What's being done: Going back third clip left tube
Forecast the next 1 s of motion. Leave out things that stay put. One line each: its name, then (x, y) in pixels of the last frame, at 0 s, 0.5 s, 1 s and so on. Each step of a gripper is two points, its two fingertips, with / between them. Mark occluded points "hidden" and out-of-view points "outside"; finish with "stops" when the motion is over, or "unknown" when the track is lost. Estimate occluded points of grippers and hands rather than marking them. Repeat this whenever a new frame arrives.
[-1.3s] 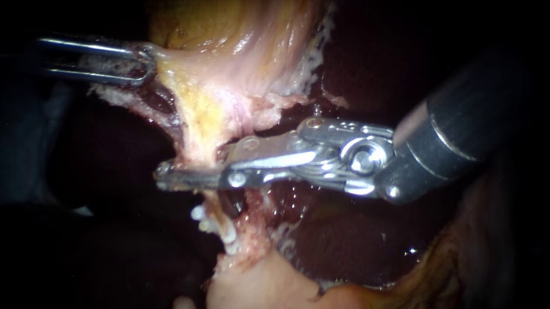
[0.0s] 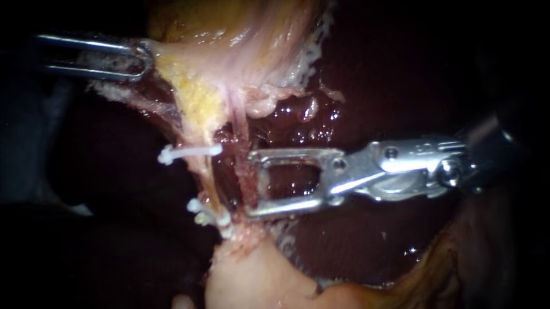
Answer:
white surgical clip: (189, 154) (189, 154) (205, 154)
left gripper: (153, 60)/(150, 67) (153, 60)/(150, 67) (177, 65)/(173, 72)
right gripper: (250, 157)/(247, 212) (314, 150)/(315, 208) (331, 146)/(332, 205)

